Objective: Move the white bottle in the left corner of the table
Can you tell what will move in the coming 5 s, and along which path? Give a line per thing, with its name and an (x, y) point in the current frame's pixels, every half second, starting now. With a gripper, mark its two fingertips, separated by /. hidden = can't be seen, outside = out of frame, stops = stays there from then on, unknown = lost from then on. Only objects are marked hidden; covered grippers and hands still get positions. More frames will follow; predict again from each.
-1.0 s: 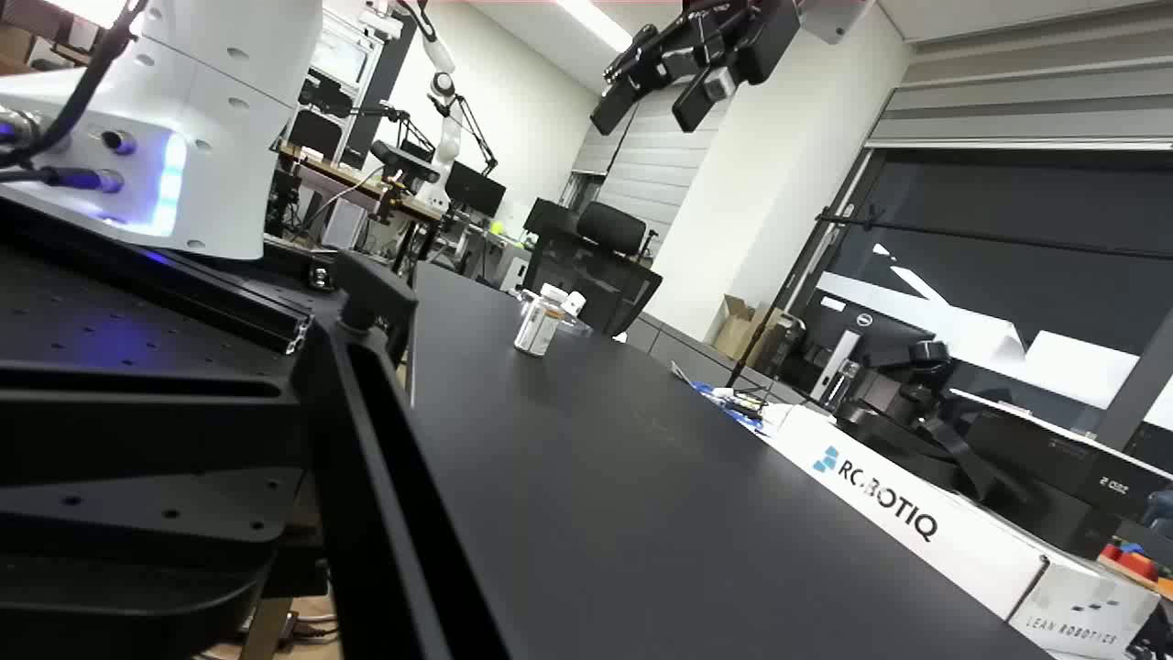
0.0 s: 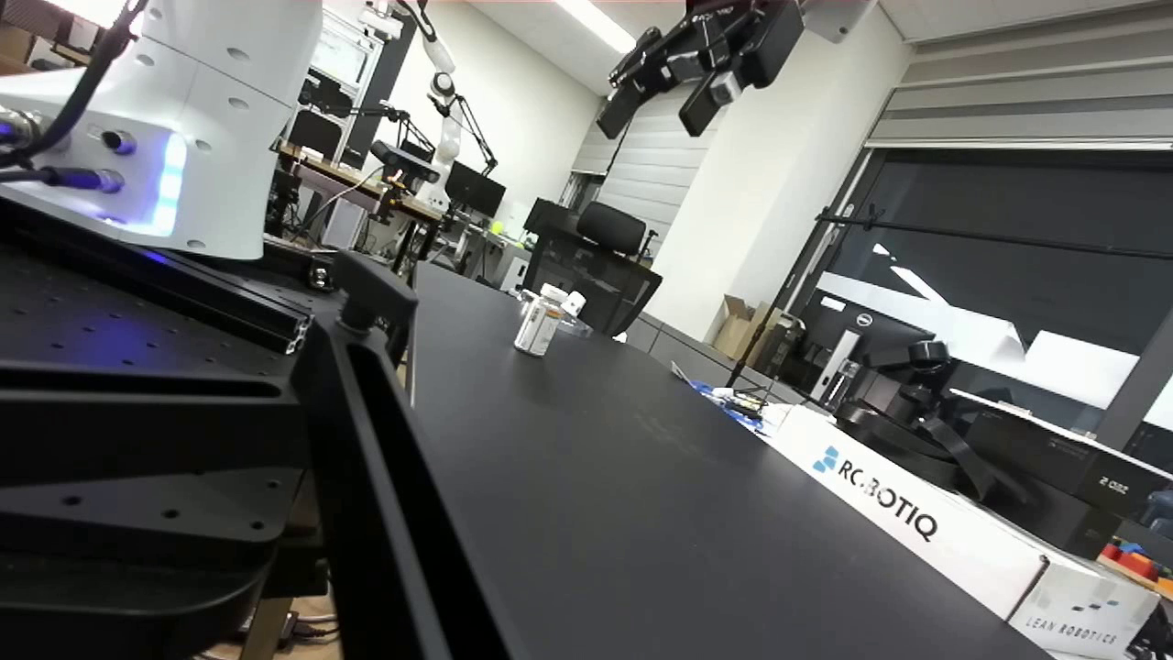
gripper: (688, 130)/(610, 134) (771, 158)/(693, 161) (723, 215)/(662, 211) (656, 246)/(604, 235) (644, 255)/(592, 242) (632, 261)/(582, 246) (606, 278)/(559, 259) (589, 291)/(544, 270) (582, 303)/(537, 281) (565, 312)/(537, 297) (570, 309)/(544, 296)

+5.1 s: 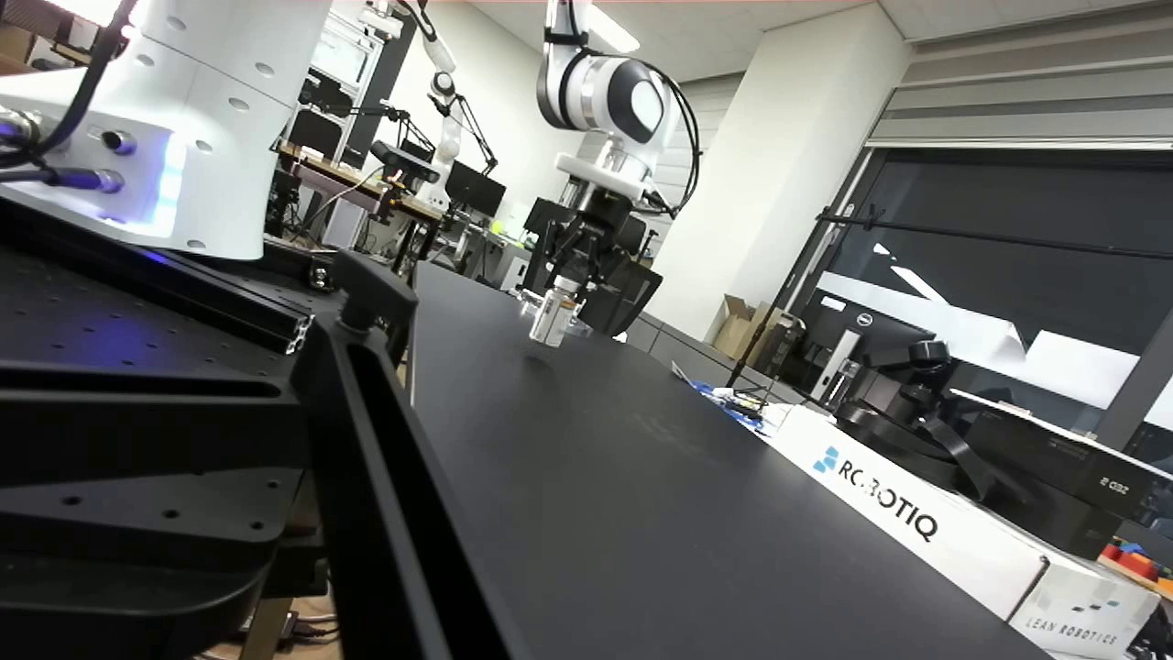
white bottle: (554, 313) (588, 291) (647, 296) (679, 306) (692, 318) (726, 345) (824, 418) (861, 465) (864, 494) (862, 518) (860, 543)
gripper: (578, 303)/(552, 290) (611, 277)/(582, 266) (672, 279)/(637, 270) (700, 277)/(662, 269) (698, 278)/(660, 270) (756, 321)/(714, 311) (866, 403)/(818, 387) (899, 446)/(848, 424) (903, 480)/(851, 454) (899, 513)/(846, 483) (942, 491)/(853, 448)

